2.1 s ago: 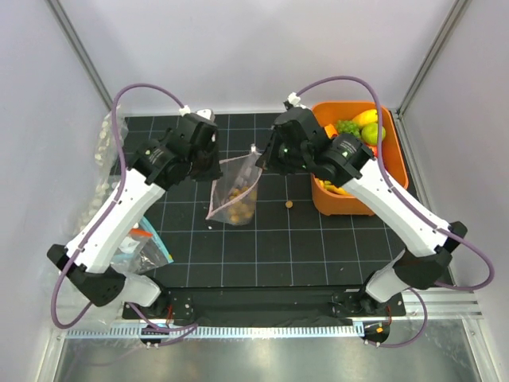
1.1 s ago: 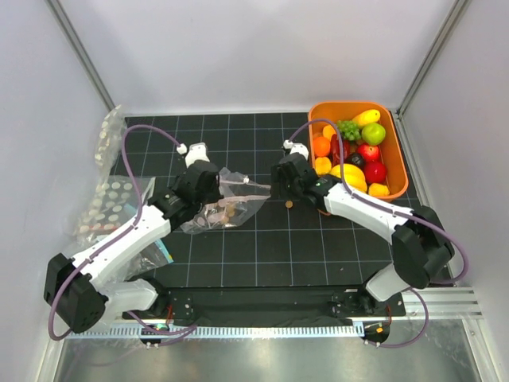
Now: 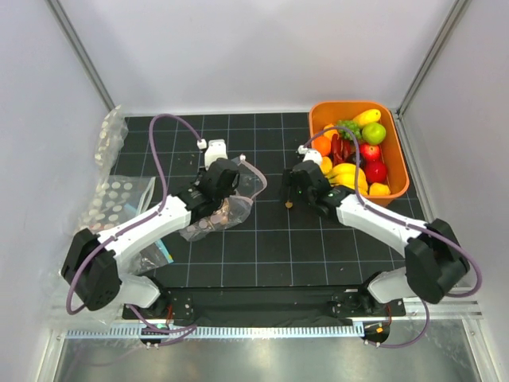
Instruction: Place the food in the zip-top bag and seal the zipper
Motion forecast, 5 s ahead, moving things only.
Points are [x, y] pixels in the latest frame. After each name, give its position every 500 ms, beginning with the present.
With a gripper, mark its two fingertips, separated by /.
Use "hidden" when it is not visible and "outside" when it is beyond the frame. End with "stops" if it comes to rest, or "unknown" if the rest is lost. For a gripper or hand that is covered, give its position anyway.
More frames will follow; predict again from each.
small tan ball: [289, 205] hidden hidden hidden hidden hidden hidden [230, 220] stops
robot's left gripper: [224, 181]/[224, 181] [223, 181]/[223, 181] [224, 181]/[224, 181] [225, 182]/[225, 182] [231, 185]/[231, 185] [241, 187]/[241, 187] [241, 185]/[241, 185] [239, 184]/[239, 184] [235, 187]/[235, 187] stops
robot's right gripper: [282, 193]/[301, 193] [289, 204]/[303, 204] [286, 202]/[299, 202] [288, 203]/[294, 203] [281, 190]/[287, 189] [269, 185]/[276, 183] [251, 192]/[272, 183] [307, 170]/[327, 171] [346, 142]/[373, 156] [354, 122]/[378, 138] [358, 126]/[380, 140]

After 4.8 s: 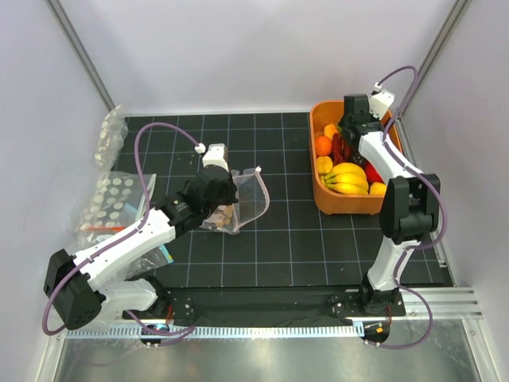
clear zip-top bag with pink zipper: [234, 201] [234, 201] [234, 201] [233, 201] [232, 201] [228, 201] [228, 201] [223, 206] [221, 209] [223, 209] [226, 208]
green apple: hidden hidden hidden [326, 150] [292, 165] [254, 188] [244, 194] [239, 211] [222, 225] stops
robot's left gripper: [235, 187]/[235, 187] [236, 187]/[236, 187] [236, 187]/[236, 187] [236, 187]/[236, 187] [233, 187]/[233, 187] [227, 184]/[227, 184] [240, 191]/[240, 191] [230, 188]/[230, 188] [222, 186]/[222, 186] [229, 189]/[229, 189] [230, 188]/[230, 188]
robot's right gripper: [354, 124]/[377, 138] [370, 129]/[386, 141] [367, 122]/[383, 134] [333, 135]/[354, 144] [283, 171]/[298, 168] [244, 206]/[257, 193] [234, 208]/[248, 196] [236, 201]/[257, 187] [276, 172]/[291, 168] [338, 152]/[356, 159] [351, 122]/[375, 138]

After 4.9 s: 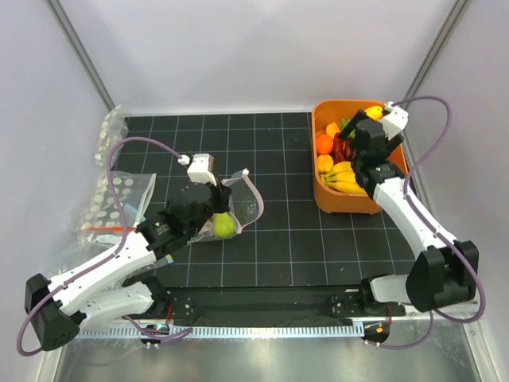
clear zip-top bag with pink zipper: [226, 208] [226, 207] [228, 208] [230, 208] [231, 210] [229, 210] [225, 209] [225, 208] [236, 205] [238, 203] [241, 210]
green apple: [224, 225] [225, 225] [226, 226] [229, 227] [228, 227] [226, 228] [223, 226] [224, 226] [237, 224] [234, 225] [241, 231]
yellow mango: [368, 117] [368, 117] [368, 117] hidden [375, 107] [365, 109] [325, 153] [294, 182] [267, 196] [250, 211] [251, 209]
robot's left gripper: [229, 188]/[229, 188] [230, 189]/[230, 189] [230, 189]/[230, 189] [232, 190]/[232, 190] [235, 192]/[235, 192] [236, 193]/[236, 193] [234, 193]/[234, 193] [235, 192]/[235, 192] [241, 190]/[241, 190] [248, 196]/[248, 196] [253, 199]/[253, 199]
robot's right gripper: [350, 128]/[375, 144] [354, 114]/[377, 129] [365, 111]/[386, 126] [365, 113]/[380, 123] [374, 101]/[390, 112] [374, 95]/[391, 107] [319, 147]/[335, 154] [288, 177]/[303, 176] [257, 200]/[270, 191] [238, 216]/[252, 204] [242, 213]/[257, 202]

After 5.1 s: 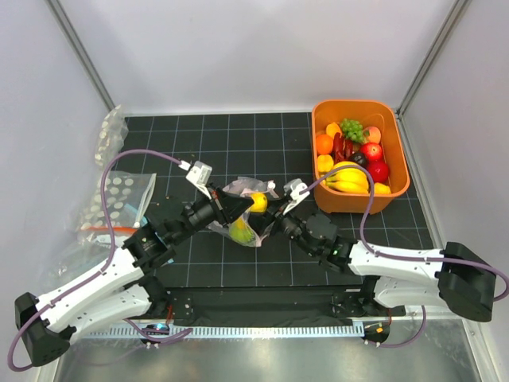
clear zip-top bag with pink zipper: [242, 211] [236, 208] [231, 211] [225, 212] [217, 206] [217, 205] [251, 197] [238, 214] [241, 210] [238, 203] [241, 203]
green apple: [242, 232] hidden [231, 234] hidden hidden hidden [293, 208] [234, 242] [230, 233] [231, 229] [233, 228]
yellow mango: [251, 208] [237, 217] [228, 224] [223, 224] [217, 220] [216, 220] [259, 209] [237, 223] [243, 216] [239, 208] [242, 208]
robot's left gripper: [253, 199]/[253, 199] [257, 201]/[257, 201] [253, 199]/[253, 199] [227, 189]/[227, 189] [216, 188]/[216, 188] [214, 188]/[214, 188] [232, 191]/[232, 191] [216, 185]/[216, 185] [222, 186]/[222, 186] [214, 183]/[214, 183] [220, 184]/[220, 184]
robot's right gripper: [243, 212]/[258, 201] [234, 212]/[247, 202] [226, 215]/[241, 203] [236, 210]/[252, 198] [243, 194]/[256, 190] [241, 207]/[252, 204] [269, 186]/[269, 186] [272, 186]/[272, 186] [262, 190]/[278, 184] [304, 166]/[323, 166] [326, 162]/[343, 168]

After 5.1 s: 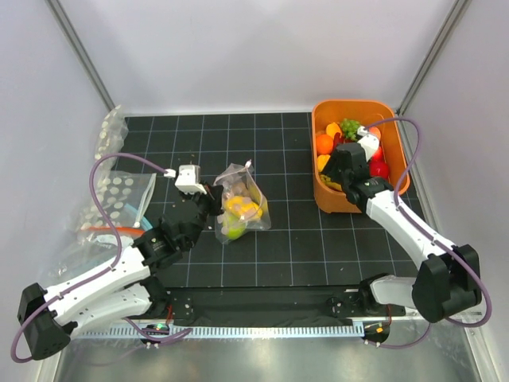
dark purple plum: hidden hidden hidden hidden [345, 174] [345, 173] [343, 171] [342, 167] [334, 163] [293, 183] [257, 203]
orange plastic bin of toy food: [360, 156] [360, 156] [359, 156] [354, 162] [346, 171] [345, 173] [345, 173] [344, 175] stops
bunch of green grapes: [352, 130] [352, 130] [351, 130] [342, 136] [328, 144] [325, 146] [324, 145] [323, 147] stops
robot's left gripper: [220, 184]/[220, 184] [220, 183]/[220, 183] [220, 183]/[220, 183] [221, 184]/[221, 184] [222, 185]/[222, 185] [223, 186]/[223, 186] [223, 186]/[223, 186] [224, 186]/[224, 186] [224, 186]/[224, 186] [232, 186]/[232, 186] [240, 193]/[240, 193]
robot's right gripper: [328, 166]/[344, 173] [342, 169]/[359, 183] [347, 164]/[360, 180] [357, 178]/[362, 189] [362, 182]/[373, 199] [345, 170]/[365, 189] [337, 171]/[357, 187] [339, 168]/[351, 180] [334, 155]/[345, 165] [274, 188]/[284, 180] [242, 210]/[252, 196]

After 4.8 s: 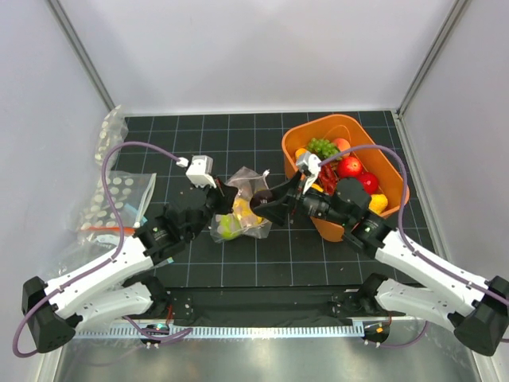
green apple: [229, 228] [224, 229] [219, 229] stops
dark purple plum: [261, 201] [252, 205] [253, 215] stops
robot's right gripper: [255, 208]/[263, 193] [243, 206]/[256, 195] [249, 197]/[269, 184] [320, 163]/[348, 174] [330, 172]/[352, 187] [324, 166]/[338, 179] [328, 177]/[328, 177] [328, 157]/[339, 165] [320, 156]/[341, 170] [317, 161]/[323, 164] [327, 145]/[332, 147]

